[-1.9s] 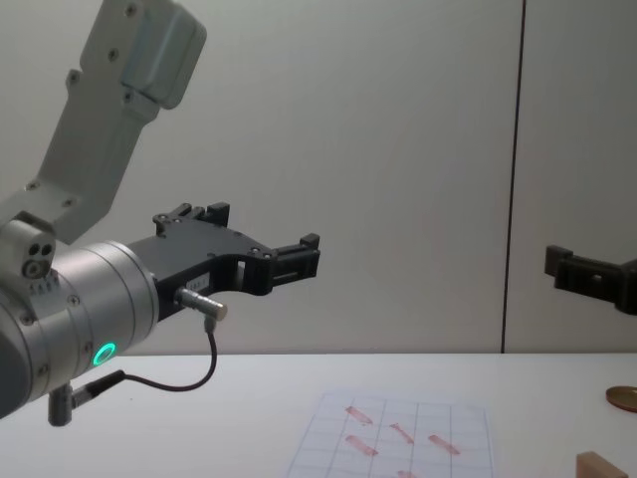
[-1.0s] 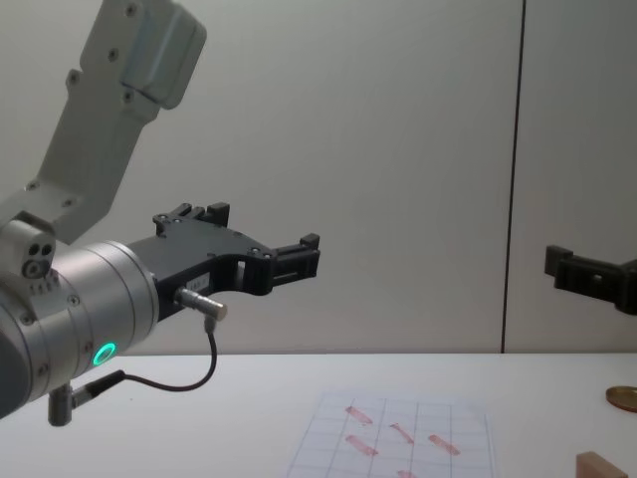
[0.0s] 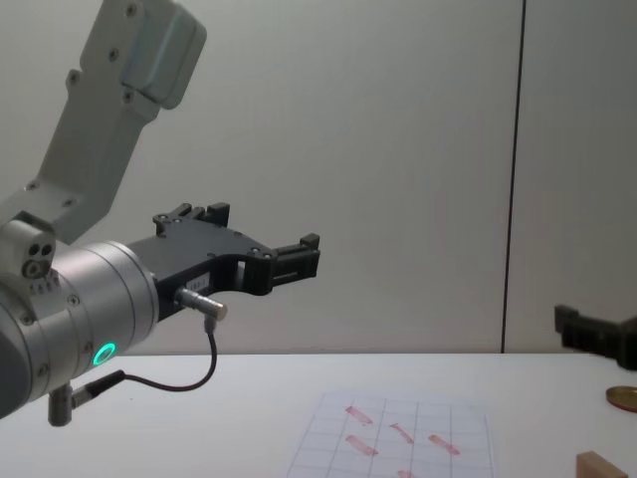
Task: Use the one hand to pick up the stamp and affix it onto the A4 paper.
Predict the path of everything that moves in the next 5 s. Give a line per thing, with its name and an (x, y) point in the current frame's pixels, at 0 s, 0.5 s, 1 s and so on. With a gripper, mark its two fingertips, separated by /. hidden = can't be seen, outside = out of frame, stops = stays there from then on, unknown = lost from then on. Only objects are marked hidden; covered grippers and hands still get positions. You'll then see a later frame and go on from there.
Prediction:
wooden stamp: (601, 473) (601, 473) (601, 473) (601, 473) (601, 473) (601, 473) (603, 473) (606, 473) (611, 474) stops
right gripper: (560, 319)/(635, 305) (576, 381)/(635, 365) (591, 413)/(635, 397) (591, 429)/(635, 413) (577, 448)/(635, 432) (577, 458)/(631, 443) (587, 464)/(626, 453) (599, 465)/(624, 458) (604, 466)/(628, 459) (610, 470)/(634, 464) (612, 467)/(635, 462)

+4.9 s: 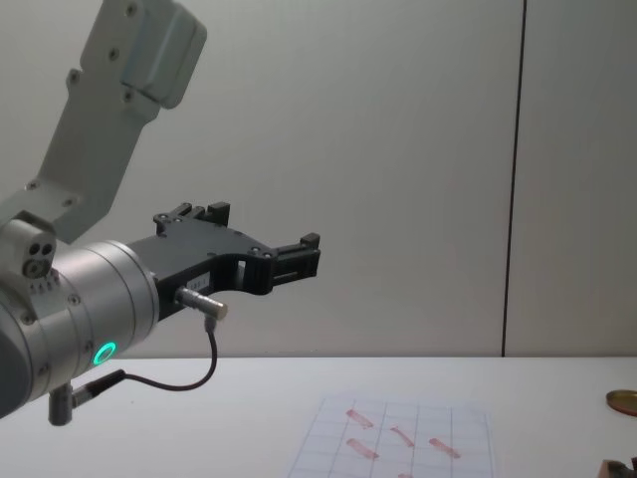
wooden stamp: (617, 476) (610, 461) (557, 439) (505, 417) (472, 415) (456, 429) (450, 446) (450, 458) (448, 464) (446, 466) (443, 468)
right gripper: (613, 472)/(635, 467) (607, 447)/(631, 440) (555, 425)/(578, 417) (503, 403)/(526, 395) (469, 401)/(490, 392) (450, 416)/(471, 406) (443, 432)/(464, 423) (442, 445)/(463, 436) (440, 452)/(461, 443) (438, 456)/(458, 445) (436, 460)/(455, 448)

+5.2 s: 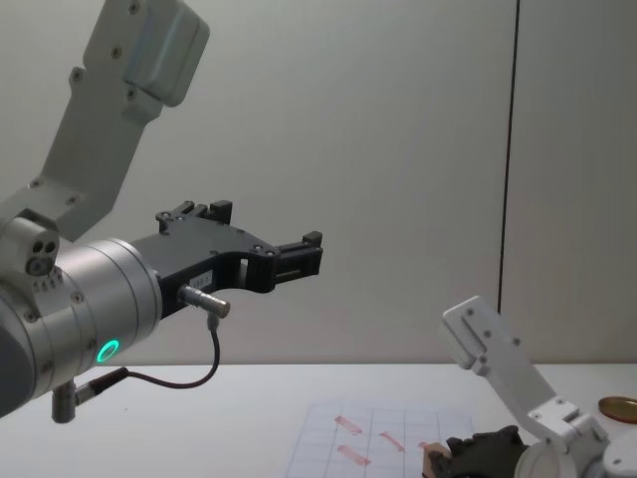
wooden stamp: (442, 469) (439, 471) (442, 463) (448, 401) (498, 384) (548, 366) (605, 400) (625, 451) (613, 468) stops
gridded A4 paper: (387, 451) (383, 453) (385, 444) (392, 436) (390, 439) stops
right gripper: (435, 461)/(454, 449) (432, 465)/(451, 452) (435, 454)/(454, 441) (446, 389)/(466, 381) (496, 371)/(517, 362) (545, 352)/(569, 343) (602, 388)/(625, 379) (622, 439)/(635, 431) (609, 460)/(630, 451) (590, 461)/(632, 449) (570, 459)/(635, 443)

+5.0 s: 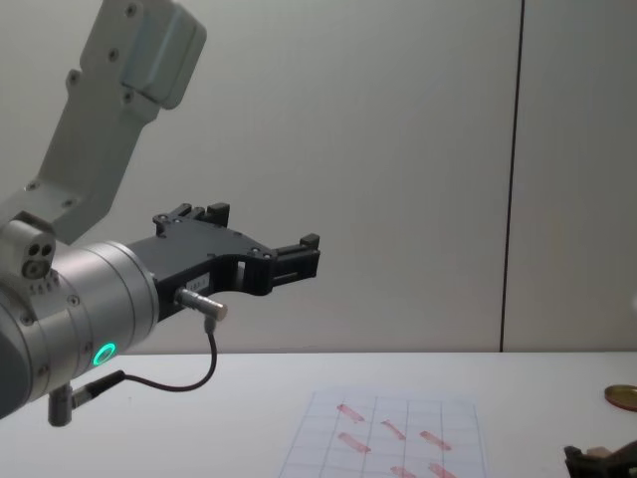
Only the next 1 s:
right gripper: (570, 459)/(635, 443) (572, 404)/(635, 389) (580, 363)/(635, 351)

